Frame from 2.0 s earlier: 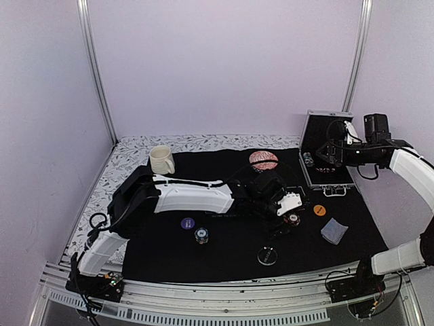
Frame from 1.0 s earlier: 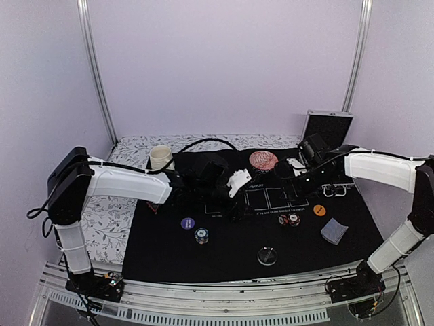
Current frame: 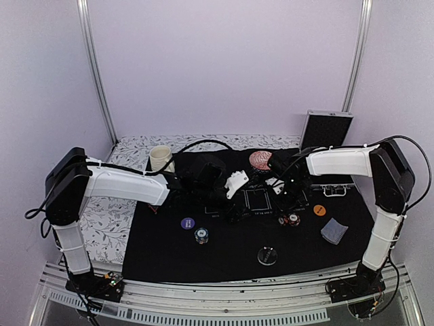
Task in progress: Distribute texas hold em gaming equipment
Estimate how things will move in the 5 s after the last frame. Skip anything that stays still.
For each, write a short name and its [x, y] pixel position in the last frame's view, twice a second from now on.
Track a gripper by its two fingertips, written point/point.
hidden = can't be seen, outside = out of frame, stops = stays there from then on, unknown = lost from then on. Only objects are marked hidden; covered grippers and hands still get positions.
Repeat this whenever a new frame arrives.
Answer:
red and black poker chip stack: [283, 220] [283, 220] [282, 219] [285, 209] [294, 201] [296, 212] [295, 215] [294, 216] stops
left gripper: [245, 215]/[258, 179] [245, 215]/[258, 179] [245, 215]/[258, 180] [248, 216]/[261, 181] [262, 221]/[275, 189] [280, 227]/[293, 202] [284, 226]/[296, 206] [286, 226]/[298, 207] stops
right gripper: [286, 216]/[277, 211] [285, 219]/[278, 216] [285, 219]/[277, 216] [288, 209]/[281, 205] [296, 201]/[292, 196] [299, 212]/[296, 206] [298, 215]/[296, 209] [298, 216]/[296, 210] [298, 215]/[296, 209] [300, 213]/[298, 207] [303, 210]/[301, 203]

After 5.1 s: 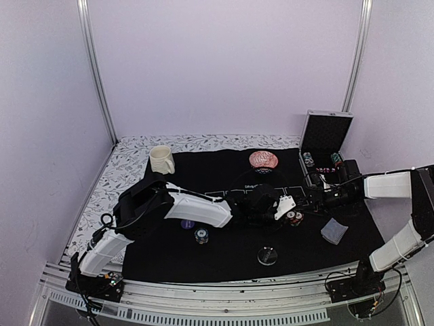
left gripper: [288, 226]/[300, 207] [292, 226]/[302, 208] [296, 225]/[305, 210] [296, 225]/[305, 211] [296, 226]/[305, 212] [287, 227]/[299, 204] [257, 198]/[254, 159] [236, 195]/[227, 152] [231, 199]/[222, 157] stops
right gripper: [304, 210]/[301, 203] [304, 212]/[302, 205] [305, 215]/[302, 207] [308, 212]/[305, 203] [311, 208]/[308, 199] [311, 198]/[307, 189] [302, 202]/[293, 194] [301, 212]/[287, 206] [302, 217]/[288, 213] stops

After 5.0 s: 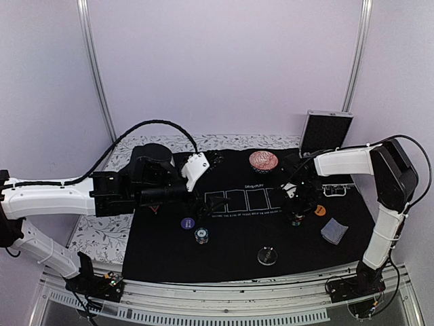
left gripper: [231, 200]/[222, 158] [226, 200]/[219, 156] [219, 201]/[213, 157] [218, 203]/[212, 161] [218, 204]/[213, 162] [218, 205]/[213, 163] [218, 205]/[213, 163] [217, 201]/[209, 158] [212, 189]/[199, 144] [163, 170]/[170, 150] [159, 167]/[165, 148]
right gripper: [302, 217]/[290, 215] [299, 208]/[286, 204] [298, 205]/[285, 199] [307, 224]/[293, 216] [302, 226]/[289, 219] [301, 226]/[289, 218] [300, 227]/[288, 218] [296, 208]/[284, 197] [288, 152]/[273, 133] [310, 171]/[301, 158] [320, 194]/[316, 183]

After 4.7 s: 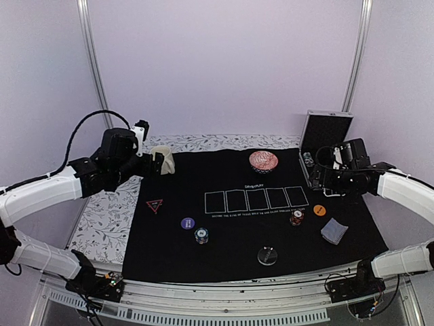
blue-backed card deck: [334, 231] [334, 231] [334, 231] [334, 231] [334, 231] [334, 231] [335, 232] [335, 231] [334, 230] [331, 208] [294, 200]
left gripper: [156, 173]/[163, 155] [161, 161]/[167, 141] [162, 164]/[168, 144] [165, 166]/[173, 146] [167, 167]/[176, 147] stops
right gripper: [314, 190]/[310, 177] [327, 198]/[321, 188] [337, 212]/[324, 201] [347, 226]/[326, 210] [354, 234]/[328, 215] [351, 237]/[325, 221] [348, 239]/[324, 224] [346, 237]/[325, 226] [345, 235]/[325, 225] [342, 212]/[323, 203] [305, 207]/[285, 197]

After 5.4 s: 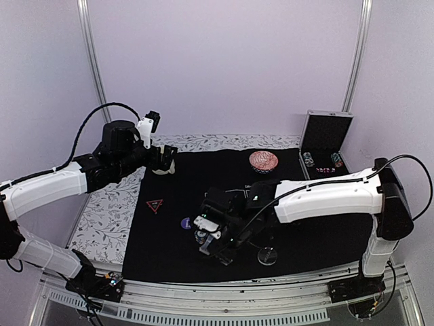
blue-backed card deck: [212, 247] [211, 260] [212, 265] [212, 264] [212, 264] [212, 264] [212, 264] [212, 264] [212, 264] [213, 263] [215, 259]
left gripper: [168, 168]/[177, 149] [167, 168]/[176, 148] [167, 168]/[176, 148] [166, 173]/[178, 153] [211, 240]/[217, 203] [206, 274]/[236, 251] [211, 275]/[241, 252] [211, 275]/[240, 256] [212, 275]/[240, 259] [212, 274]/[241, 257] [214, 267]/[242, 251]
right gripper: [226, 263]/[203, 245] [223, 269]/[202, 254] [221, 280]/[201, 256] [218, 271]/[194, 246] [268, 228]/[252, 215] [269, 230]/[253, 221] [267, 234]/[252, 225] [267, 235]/[252, 226] [267, 236]/[252, 227] [267, 235]/[252, 227] [269, 229]/[255, 221]

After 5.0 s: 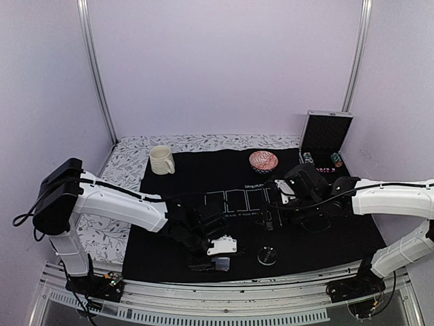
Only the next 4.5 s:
blue-backed card deck: [215, 260] [222, 234] [219, 226] [219, 223] [220, 221] [218, 223] [212, 222] [201, 211] [190, 189] [190, 170]
blue-backed playing card: hidden hidden hidden hidden [224, 217] [225, 219] [236, 209] [263, 183] [289, 162] [291, 150]
left gripper: [214, 268]/[242, 252] [220, 242]/[238, 221] [217, 235]/[233, 213] [216, 232]/[230, 209] [215, 231]/[229, 207] [213, 233]/[228, 210] [208, 232]/[223, 210] [198, 218]/[213, 197] [186, 195]/[200, 176] [185, 176]/[199, 155]
right gripper: [269, 230]/[256, 221] [249, 223]/[243, 214] [232, 219]/[229, 213] [226, 219]/[225, 213] [226, 219]/[226, 214] [230, 219]/[230, 216] [242, 209]/[243, 206] [270, 184]/[270, 181] [294, 164]/[295, 161] [296, 152]/[297, 150]

